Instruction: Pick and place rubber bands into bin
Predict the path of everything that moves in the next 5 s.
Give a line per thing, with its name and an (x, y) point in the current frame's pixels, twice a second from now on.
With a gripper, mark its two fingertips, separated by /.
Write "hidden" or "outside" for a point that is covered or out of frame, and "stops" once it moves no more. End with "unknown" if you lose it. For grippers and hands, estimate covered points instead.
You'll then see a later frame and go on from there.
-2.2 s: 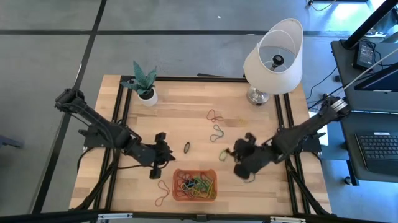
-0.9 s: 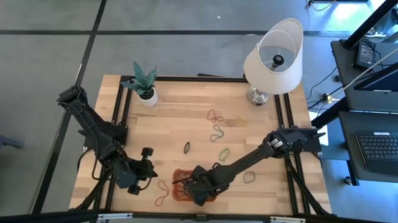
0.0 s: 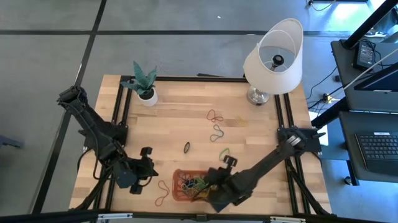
red rubber band: (162, 193) (162, 193) (162, 193) hidden hidden hidden hidden (178, 171) (183, 181) hidden hidden
robot's left gripper: (158, 175)/(158, 175) (157, 176)/(157, 176) (156, 187)/(156, 188) (162, 195)/(164, 200) (162, 193)/(162, 193) (155, 186)/(155, 186) (156, 176)/(156, 177) (170, 170)/(170, 170) (182, 180)/(182, 180) (192, 187)/(192, 188) (187, 177)/(186, 182)
robot's right gripper: (216, 175)/(216, 174) (231, 174)/(231, 174) (237, 172)/(237, 171) (237, 172)/(237, 171) (237, 172)/(237, 171) (237, 172)/(237, 171) (237, 172)/(237, 171) (236, 170)/(236, 169) (233, 162)/(233, 162) stops

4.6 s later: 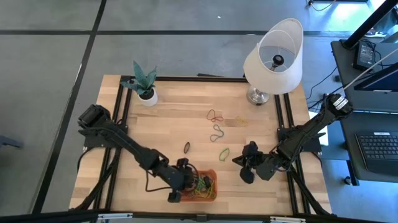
twisted red rubber band: (215, 116) (215, 116) (215, 116) (215, 116) (215, 116) hidden hidden hidden hidden (195, 149) (193, 162)
robot's left gripper: (192, 186)/(192, 188) (185, 171)/(184, 175) (170, 154)/(170, 155) (162, 143)/(162, 143) (163, 130)/(163, 130) (163, 121)/(163, 121) (162, 118)/(162, 118) (162, 119)/(162, 119) (163, 122)/(163, 122) stops
robot's right gripper: (233, 162)/(233, 161) (232, 162)/(232, 162) (226, 156)/(226, 155) (213, 146)/(213, 146) (208, 117)/(209, 116) (212, 114)/(217, 109) (211, 126)/(216, 120) (212, 124)/(212, 124) (206, 124)/(206, 124) (196, 151)/(196, 151) (196, 187)/(196, 187)

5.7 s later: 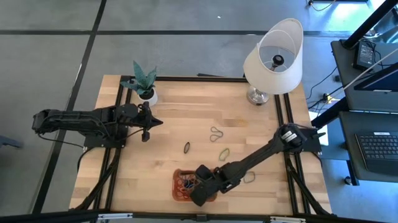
robot's right gripper: (199, 191)/(202, 188) (202, 183)/(206, 179) (198, 189)/(199, 186) (200, 185)/(201, 184) (198, 189)/(202, 178) (200, 180)/(201, 171) (226, 172)/(228, 170) (250, 184)/(253, 184) (257, 179)/(260, 178) (252, 179)/(255, 179) (252, 171)/(252, 171)

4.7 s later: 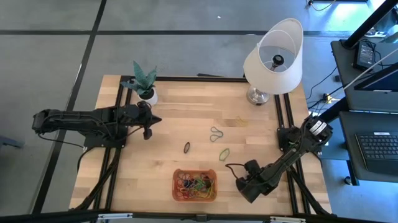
robot's left gripper: (162, 120)/(162, 120) (162, 119)/(162, 119) (162, 123)/(162, 123) (162, 125)/(162, 126) (161, 126)/(161, 126) (162, 125)/(162, 125) (170, 122)/(170, 123) (188, 127)/(188, 127) (190, 137)/(193, 141) (187, 144)/(191, 149) (188, 144)/(189, 145)
robot's right gripper: (252, 178)/(253, 177) (247, 168)/(247, 168) (215, 167)/(215, 167) (195, 182)/(195, 182) (201, 186)/(203, 184) (200, 182)/(203, 175) (215, 168)/(217, 163) (245, 152)/(246, 148) (254, 148)/(254, 144) stops

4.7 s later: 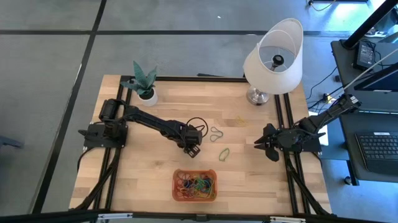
black oval band: (187, 147) hidden hidden hidden (179, 179) stops
robot's left gripper: (186, 145)/(190, 149) (190, 146)/(190, 146) (191, 175)/(191, 175) (190, 174)/(189, 179) (192, 160)/(192, 166) (194, 149)/(194, 149) (180, 141)/(180, 141) (167, 130)/(167, 130) stops
robot's right gripper: (254, 148)/(255, 144) (254, 148)/(255, 144) (255, 147)/(256, 143) (256, 147)/(256, 143) (255, 147)/(256, 143) (251, 144)/(252, 140) (243, 135)/(243, 135) (238, 122)/(239, 122) (238, 124)/(244, 119) (240, 126)/(245, 121) (243, 126)/(243, 126)

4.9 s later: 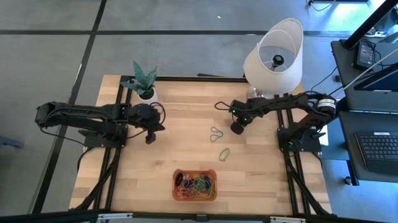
robot's left gripper: (165, 129)/(165, 129) (166, 125)/(166, 126) (166, 126)/(166, 126) (166, 126)/(166, 126) (166, 126)/(166, 126) (167, 129)/(167, 129) (188, 132)/(188, 132) (217, 128)/(217, 131) (222, 128)/(223, 135) (217, 134)/(217, 135) (216, 134)/(216, 134)
robot's right gripper: (242, 125)/(242, 124) (243, 128)/(243, 128) (200, 152)/(200, 152) (191, 177)/(191, 177) (192, 183)/(195, 179) (202, 173)/(205, 167) (224, 166)/(226, 162) (250, 159)/(252, 156) (251, 159)/(252, 156) (252, 162)/(253, 159) (252, 162)/(253, 158)

